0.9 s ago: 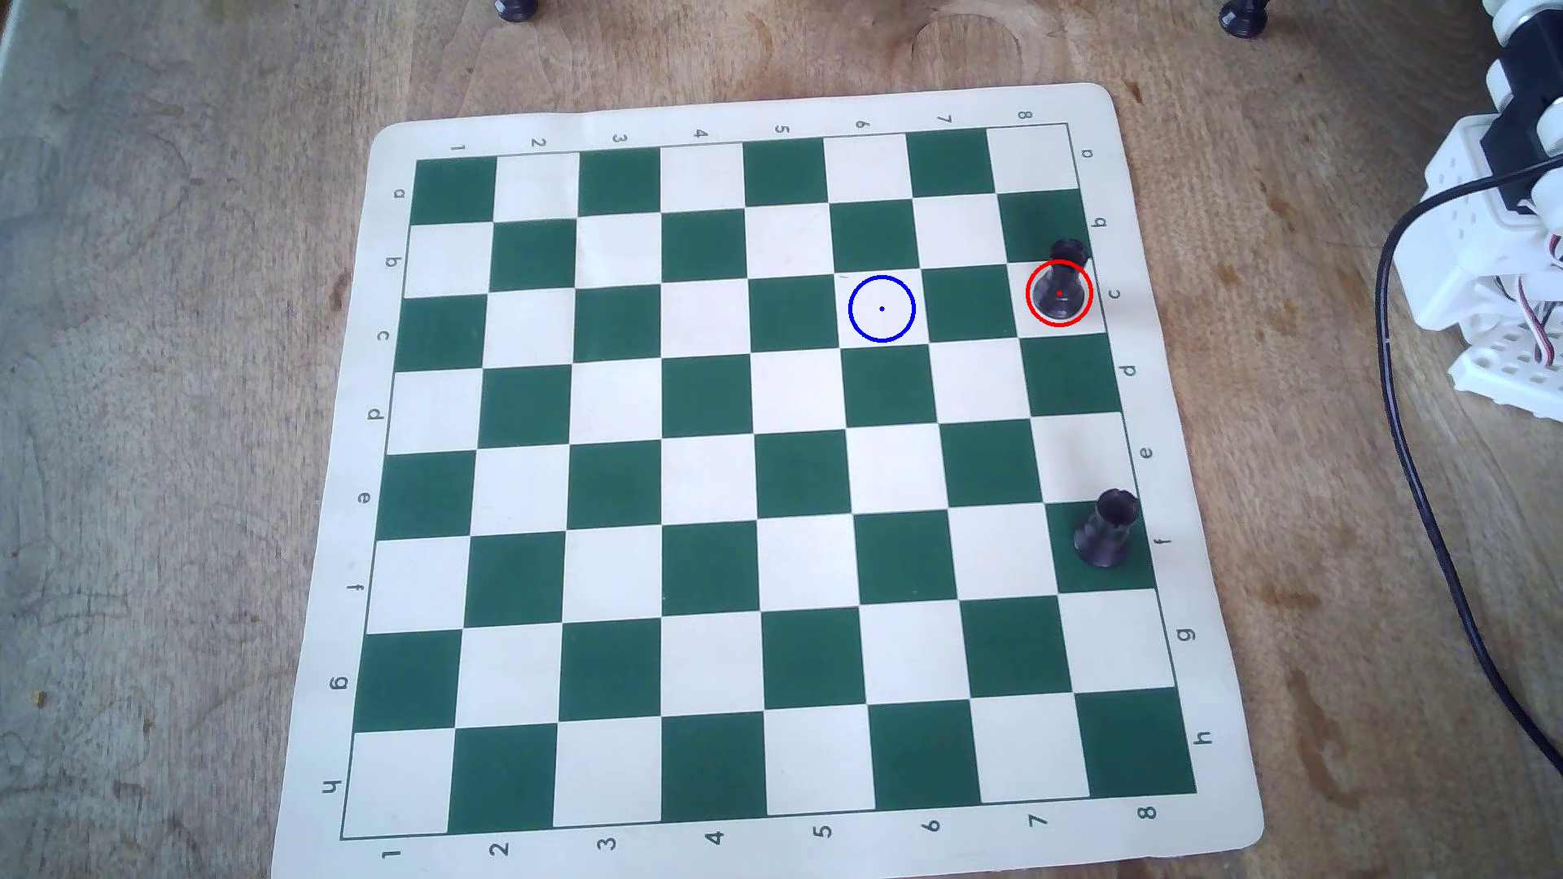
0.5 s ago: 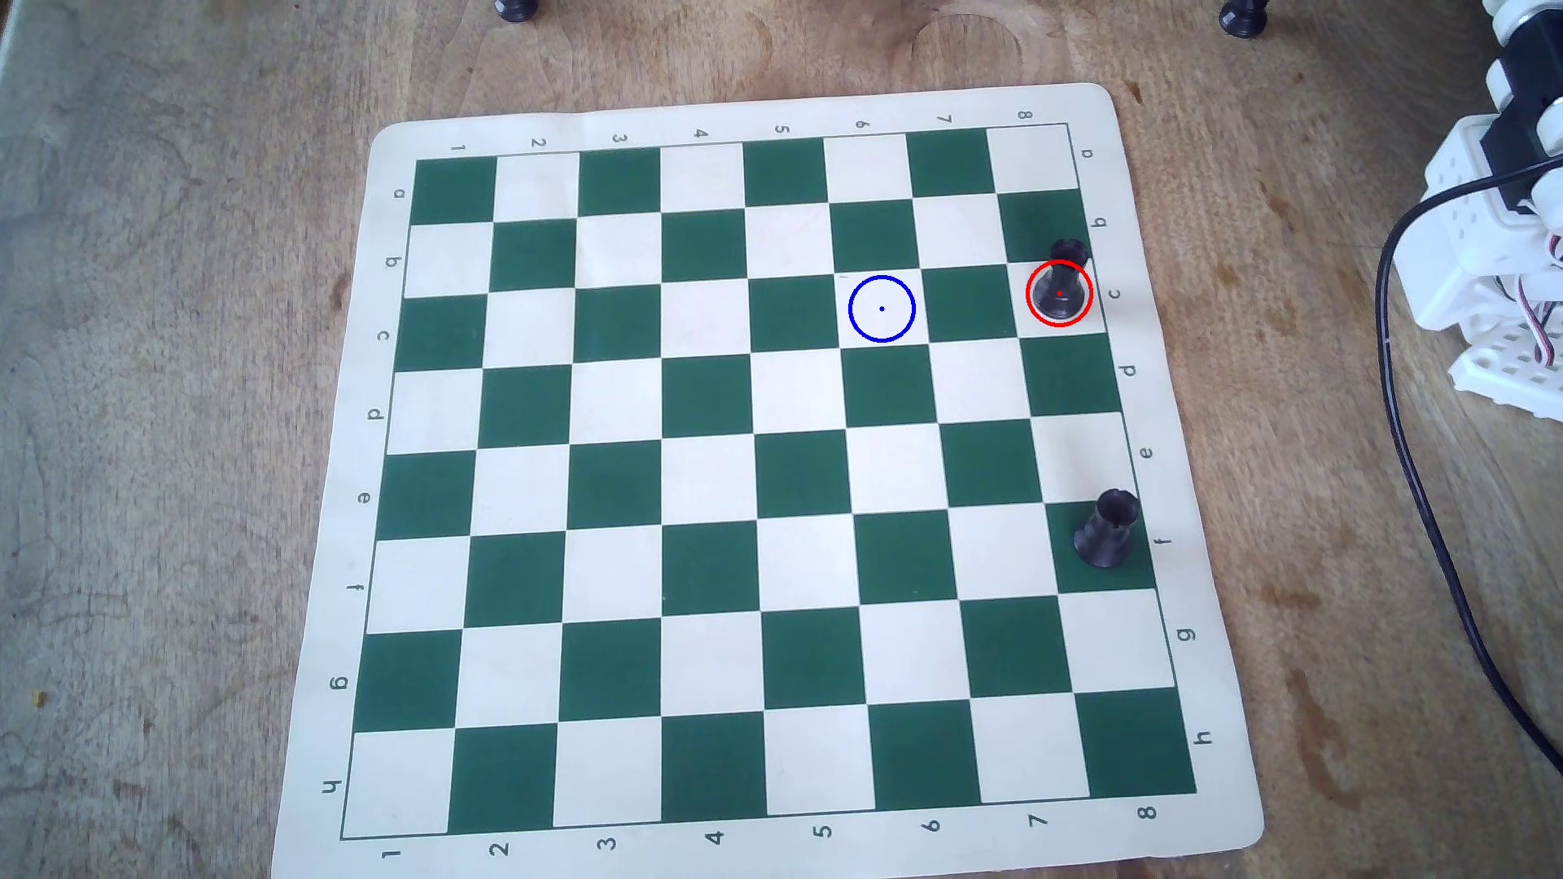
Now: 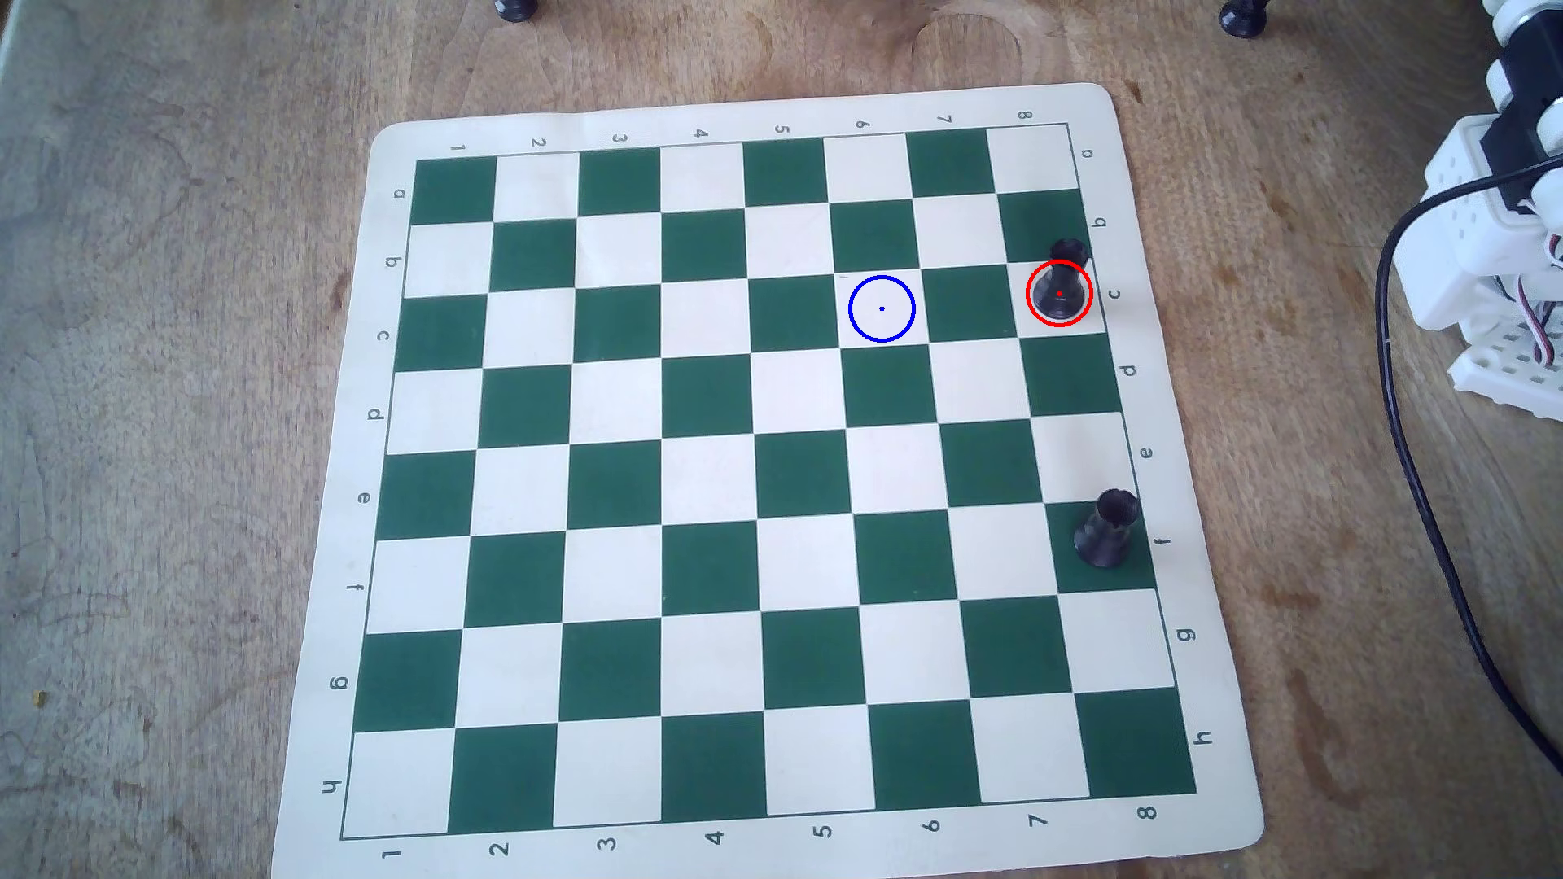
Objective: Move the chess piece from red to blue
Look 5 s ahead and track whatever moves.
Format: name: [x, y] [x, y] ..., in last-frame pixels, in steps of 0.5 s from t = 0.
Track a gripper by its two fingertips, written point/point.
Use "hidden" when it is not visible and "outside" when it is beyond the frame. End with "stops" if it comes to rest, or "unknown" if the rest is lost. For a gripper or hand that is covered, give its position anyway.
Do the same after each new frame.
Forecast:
gripper: outside outside outside [1095, 9]/[1083, 85] [1095, 241]/[1109, 315] [1076, 213]/[1079, 286] [1095, 257]/[1096, 323] [1044, 272]/[1043, 339] [1028, 264]/[1025, 320] [1029, 262]/[1026, 309] [1033, 264]/[1033, 276]

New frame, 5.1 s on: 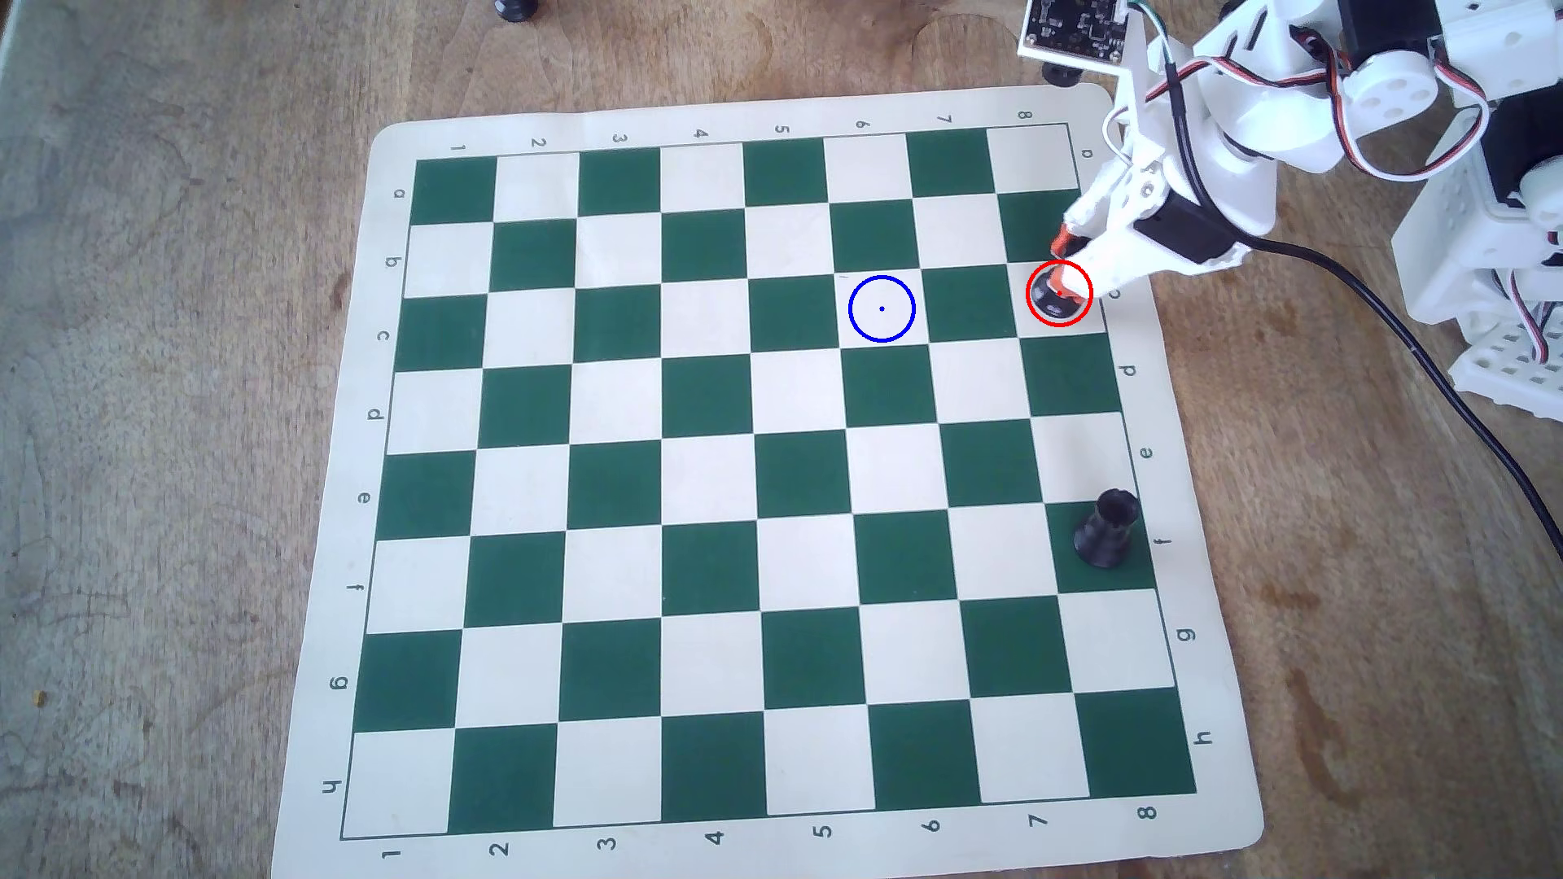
black chess rook: [1060, 276] [1070, 186] [997, 221] [925, 257] [884, 282] stops
gripper: [1039, 265]/[1039, 277] [1053, 164]/[1053, 177] [859, 152]/[857, 165] [844, 270]/[842, 283] [868, 283]/[866, 295] [859, 282]/[857, 297] [870, 277]/[861, 330] [973, 172]/[967, 231] [1243, 163]/[1244, 171] outside outside

